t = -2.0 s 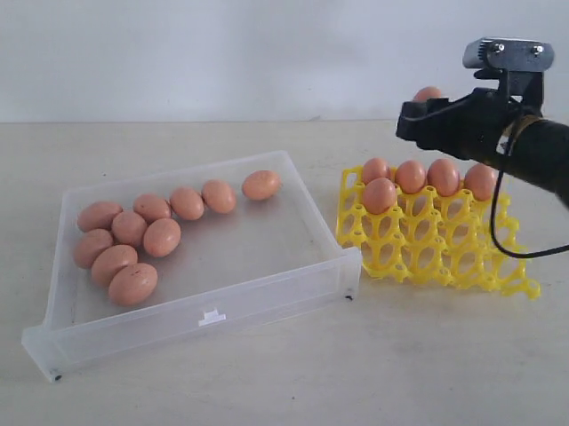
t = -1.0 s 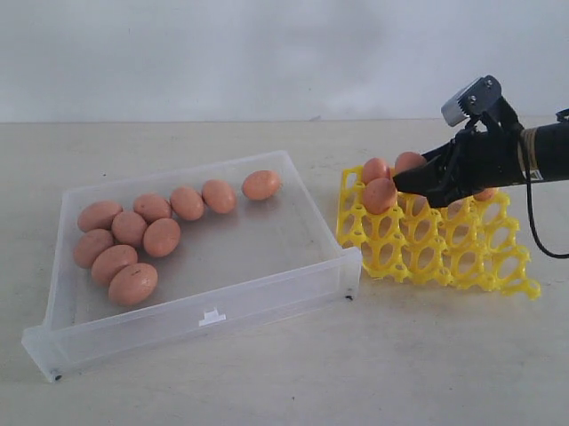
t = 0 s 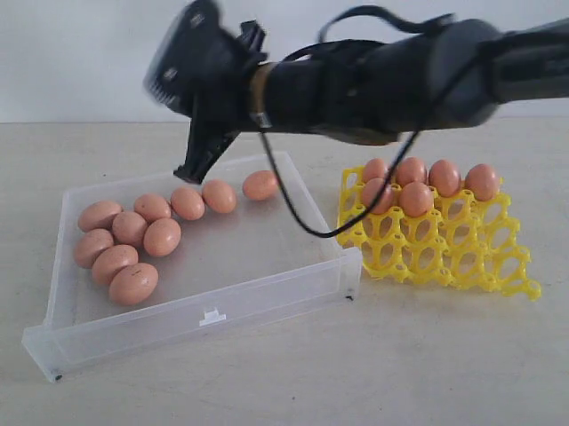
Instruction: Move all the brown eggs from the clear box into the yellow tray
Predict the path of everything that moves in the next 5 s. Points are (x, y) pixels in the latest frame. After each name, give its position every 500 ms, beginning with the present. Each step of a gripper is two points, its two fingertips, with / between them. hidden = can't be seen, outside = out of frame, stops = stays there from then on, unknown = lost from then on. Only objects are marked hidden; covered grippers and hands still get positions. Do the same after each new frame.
brown egg: (219, 196) (219, 196) (219, 196) (221, 196) (214, 180) (349, 145) (479, 128) (448, 183) (450, 194) (450, 201) (451, 201)
robot's right gripper: (172, 100)/(172, 99) (209, 159)/(210, 159) (194, 183)/(228, 166) (206, 205)/(234, 192) (197, 191)/(228, 178) (169, 121)/(209, 108) (445, 101)/(478, 107) (434, 190)/(454, 180) (433, 183)/(457, 170) (393, 110)/(408, 108) (232, 129)/(232, 128)

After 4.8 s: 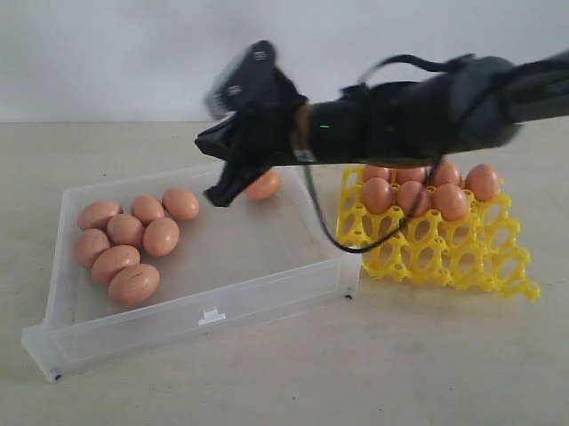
brown egg: (161, 237) (161, 237) (161, 237) (165, 235) (187, 184) hidden hidden hidden (355, 44) (472, 138) (503, 183)
robot's right gripper: (207, 139)/(208, 139) (162, 175)/(164, 174) (143, 212)/(189, 209) (143, 236)/(182, 236) (165, 190)/(203, 181) (33, 26)/(80, 7) outside outside/(41, 35) (322, 51)/(364, 49) (486, 178)/(513, 176) (487, 185)/(515, 176)

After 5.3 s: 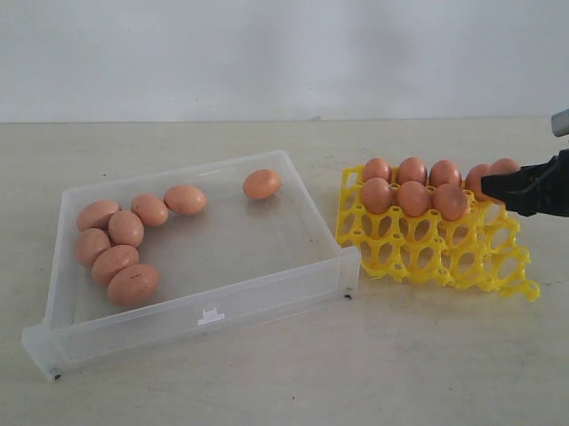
brown egg: (504, 178) (490, 205) (491, 206) hidden hidden hidden hidden hidden hidden (491, 207) (491, 207)
brown egg: (262, 185) (262, 185) (262, 185) (262, 185) hidden (266, 186) (264, 183) (223, 157) (327, 97) (423, 154) (377, 186)
robot's right gripper: (486, 183)/(514, 175) (479, 181)/(514, 170) (342, 61)/(343, 61) (269, 168)/(269, 168) (244, 208)/(242, 175) (257, 202)/(255, 168) (259, 211)/(265, 182) (223, 245)/(239, 222) (252, 74)/(293, 63) (354, 178)/(377, 164) (358, 190)/(378, 177)

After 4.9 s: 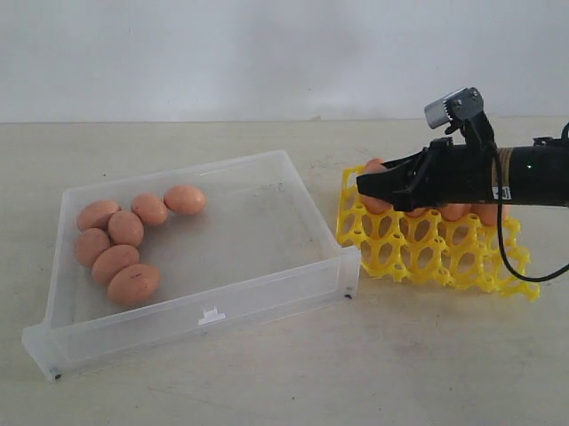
brown egg: (377, 182) (375, 201) (375, 219) (378, 220) (380, 221) (380, 221) (380, 221) hidden (380, 221) stops
brown egg: (185, 200) (185, 200) (185, 200) (185, 200) (185, 200) (185, 200) (185, 200) hidden (188, 186) (180, 140) (296, 167)
robot's right gripper: (359, 183)/(379, 170) (357, 204)/(375, 188) (355, 203)/(374, 186) (341, 168)/(358, 155) (172, 109)/(172, 109) (176, 183)/(176, 182) (168, 229)/(185, 190) (170, 224)/(187, 185) (174, 223)/(190, 195) (149, 142)/(186, 124) (403, 148)/(438, 146)

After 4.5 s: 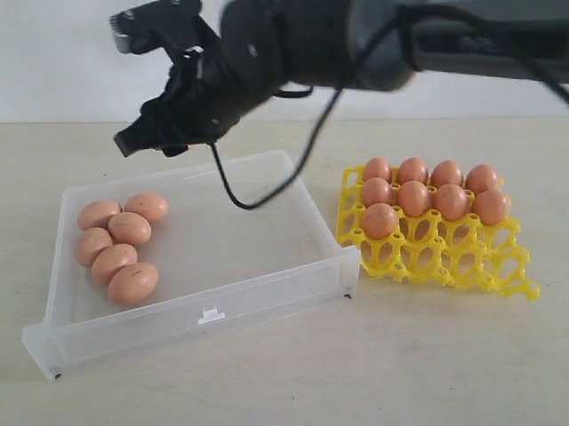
brown egg: (180, 135) (304, 169) (420, 200) (419, 199) (418, 198) (417, 219) (417, 224) (417, 225) hidden hidden hidden
robot's right gripper: (151, 137)/(188, 120) (399, 149)/(432, 145) (410, 213)/(430, 202) (409, 206)/(429, 198) (407, 205)/(428, 197) (403, 206)/(429, 195) (400, 174)/(421, 168) (185, 87)/(185, 87) (186, 236)/(186, 236) (130, 293)/(115, 246) (131, 298)/(123, 260)

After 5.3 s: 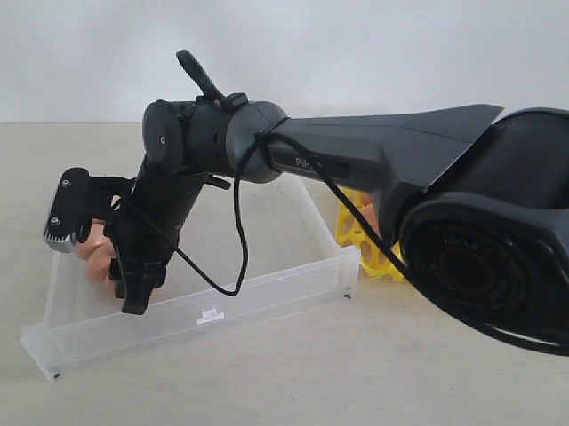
brown egg: (135, 280) (213, 191) (313, 103) (516, 61) (448, 192) (457, 218) (457, 216) (459, 227) hidden hidden hidden
robot's right gripper: (122, 298)/(128, 260) (158, 236)/(182, 214) (301, 124)/(338, 101) (496, 31)/(532, 41) (442, 199)/(464, 194) (448, 213)/(473, 209) (448, 205)/(475, 200) (437, 185)/(466, 182) (208, 111)/(209, 111) (166, 166)/(166, 166) (105, 234)/(131, 203)

